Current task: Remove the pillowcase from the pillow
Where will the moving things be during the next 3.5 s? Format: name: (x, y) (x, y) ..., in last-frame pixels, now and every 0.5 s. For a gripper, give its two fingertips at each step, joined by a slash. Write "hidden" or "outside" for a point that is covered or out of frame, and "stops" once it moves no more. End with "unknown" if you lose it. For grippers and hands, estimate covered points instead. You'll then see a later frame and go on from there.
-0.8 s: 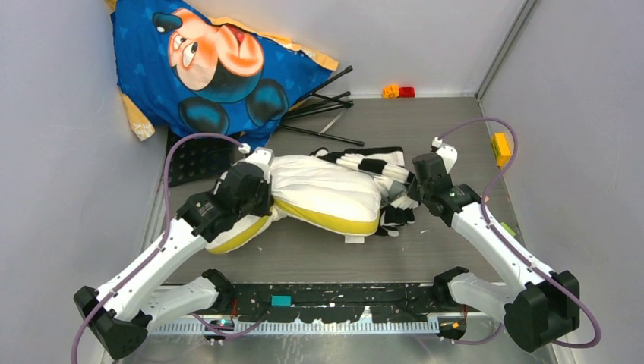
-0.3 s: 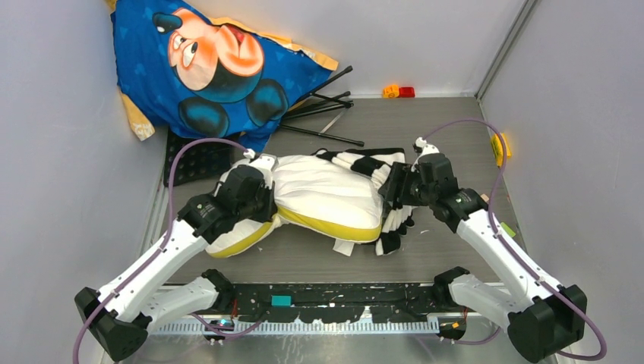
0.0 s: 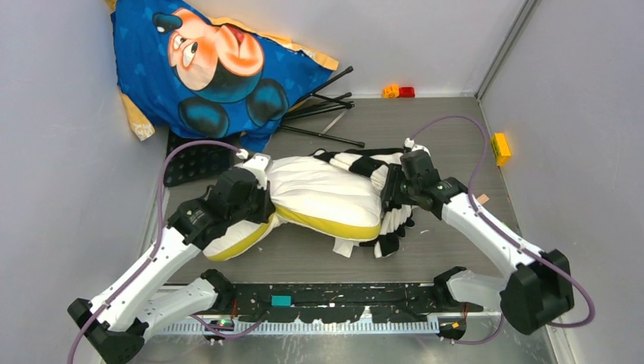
white and yellow pillow: (299, 204) (260, 183) (265, 144) (318, 181) (337, 194) stops
black and white striped pillowcase: (380, 194) (365, 197) (421, 149) (447, 143) (456, 142) stops
robot's left gripper: (272, 206)/(273, 206) (243, 158)/(244, 159) (259, 121)/(260, 121) (286, 136)/(317, 149) (226, 164)/(257, 159) (232, 179)/(260, 178) (223, 178)/(248, 177) (219, 177)/(247, 175)
robot's right gripper: (383, 194)/(398, 196) (403, 173)/(403, 173) (451, 94)/(452, 95) (424, 129)/(450, 143) (424, 157)/(450, 167) (420, 166)/(447, 172) stops

